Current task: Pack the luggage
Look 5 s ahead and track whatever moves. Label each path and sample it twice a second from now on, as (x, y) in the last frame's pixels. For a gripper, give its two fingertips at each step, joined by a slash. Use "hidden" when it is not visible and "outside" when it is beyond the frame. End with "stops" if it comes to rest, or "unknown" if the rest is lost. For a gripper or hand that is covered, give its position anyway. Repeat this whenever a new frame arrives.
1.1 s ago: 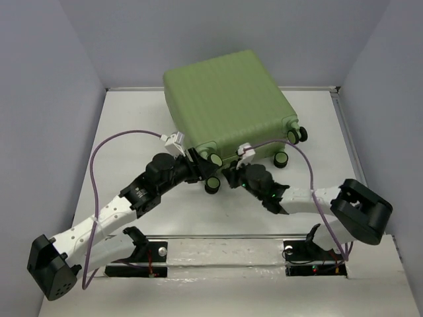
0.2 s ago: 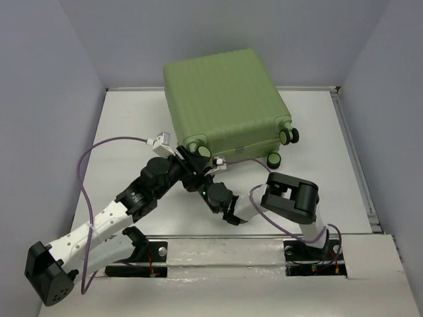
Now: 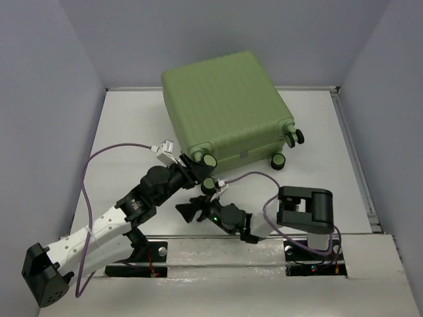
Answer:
robot's left gripper: (204, 169)/(212, 166) (201, 172)/(208, 169) (195, 170)/(205, 165) (198, 172)/(207, 168) (198, 172)/(208, 167) (198, 171)/(207, 166) (186, 172)/(195, 167) (180, 187)/(187, 184) (182, 176)/(191, 174) (185, 171)/(192, 170) (190, 171)/(190, 171)
robot's right gripper: (177, 201)/(190, 196) (203, 184)/(218, 176) (195, 171)/(210, 161) (202, 174)/(216, 166) (209, 184)/(223, 175) (189, 172)/(205, 163) (186, 166)/(197, 161) stops

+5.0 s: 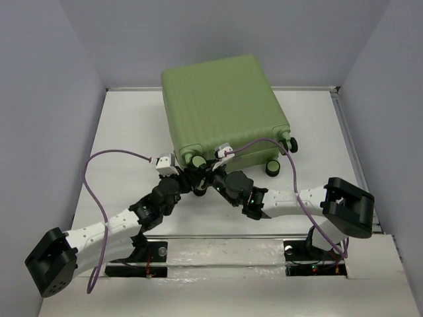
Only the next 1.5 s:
robot's left gripper: (190, 171)/(190, 171) (187, 173)/(187, 173) (187, 170)/(187, 170) (139, 146)/(155, 138)
robot's right gripper: (185, 167)/(197, 161) (201, 173)/(212, 167) (207, 180)/(218, 172) (194, 184)/(205, 175)

